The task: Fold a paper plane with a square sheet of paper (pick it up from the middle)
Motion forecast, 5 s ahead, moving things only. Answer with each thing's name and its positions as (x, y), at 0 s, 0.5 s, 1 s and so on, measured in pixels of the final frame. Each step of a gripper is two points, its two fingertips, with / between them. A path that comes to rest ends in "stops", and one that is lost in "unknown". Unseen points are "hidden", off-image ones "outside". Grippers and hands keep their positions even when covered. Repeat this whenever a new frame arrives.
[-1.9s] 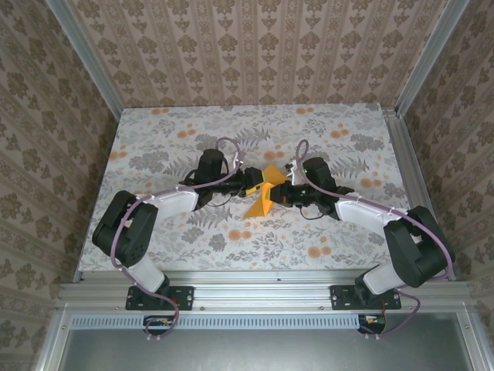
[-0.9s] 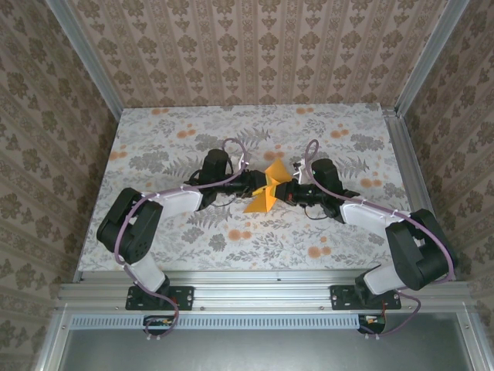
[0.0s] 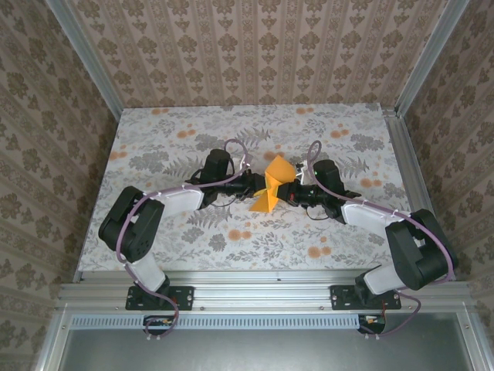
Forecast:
orange sheet of paper: (273, 182) (275, 182) (275, 182) (279, 176) (278, 179) (279, 181) (306, 179) (300, 187) (281, 191) (276, 192) (271, 193)
robot's left gripper: (268, 188)/(270, 186) (269, 185)/(270, 185) (270, 182)/(271, 182) (273, 180)/(273, 180) (271, 182)/(271, 182) (269, 186)/(271, 183) (252, 182)/(260, 176) (236, 181)/(245, 174) (223, 196)/(233, 188) (222, 200)/(232, 192) (243, 201)/(251, 197)
robot's right gripper: (273, 194)/(273, 194) (274, 192)/(278, 195) (278, 197)/(285, 206) (274, 192)/(277, 201) (275, 192)/(276, 196) (278, 194)/(278, 194) (299, 191)/(300, 191) (304, 194)/(304, 194) (270, 206)/(275, 204) (259, 206)/(269, 205) (284, 204)/(295, 206)

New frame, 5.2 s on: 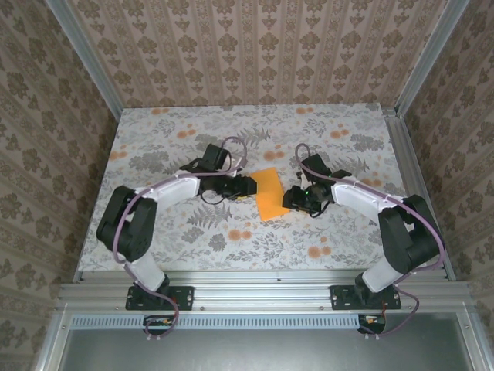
robot's right gripper: (284, 206)/(296, 209) (280, 206)/(290, 210) (279, 206)/(284, 208) (278, 205)/(279, 206) (273, 202)/(274, 202) (267, 197)/(267, 198) (265, 197)/(265, 198) (263, 197)/(264, 198) (263, 198)/(264, 198) (260, 195)/(265, 198) (259, 194)/(265, 198)

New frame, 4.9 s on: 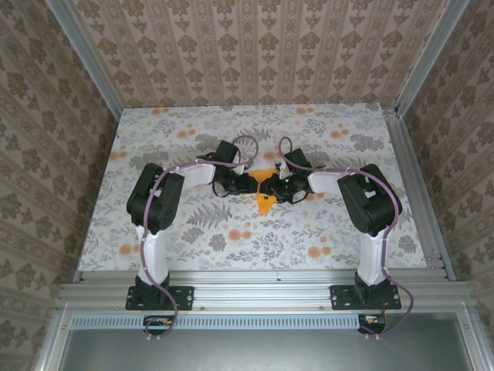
robot's right gripper: (259, 194)/(265, 198) (260, 195)/(264, 198) (263, 198)/(264, 198) (263, 198)/(264, 198) (263, 198)/(263, 198) (265, 198)/(267, 199) (264, 200)/(264, 201) (267, 203)/(267, 203) (265, 205)/(265, 205) (261, 208)/(262, 208) (256, 215)/(256, 215)

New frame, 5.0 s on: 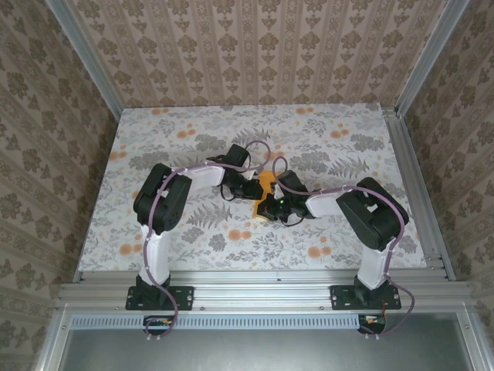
robot's right gripper: (256, 215)/(256, 215) (254, 214)/(255, 214) (254, 214)/(254, 214) (252, 215)/(253, 216) (258, 216)/(259, 216) (269, 200)/(269, 200) (272, 198)/(273, 199) (281, 195)/(281, 196) (290, 193)/(290, 193) (282, 193)/(285, 195) (278, 194)/(282, 197)

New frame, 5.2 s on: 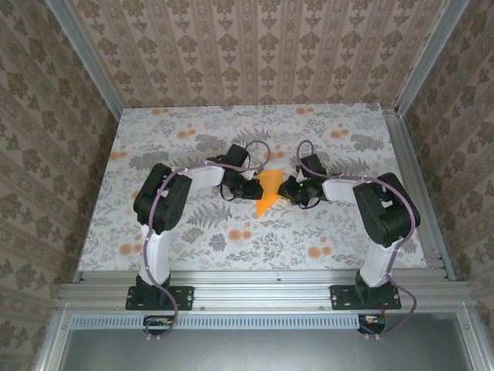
robot's right gripper: (278, 194)/(282, 197) (276, 192)/(279, 195) (277, 194)/(280, 196) (279, 195)/(283, 197) (275, 190)/(279, 193) (274, 192)/(277, 195) (273, 199)/(274, 199) (273, 198)/(274, 198) (269, 194)/(270, 195) (267, 194)/(267, 194) (265, 195)/(266, 195)

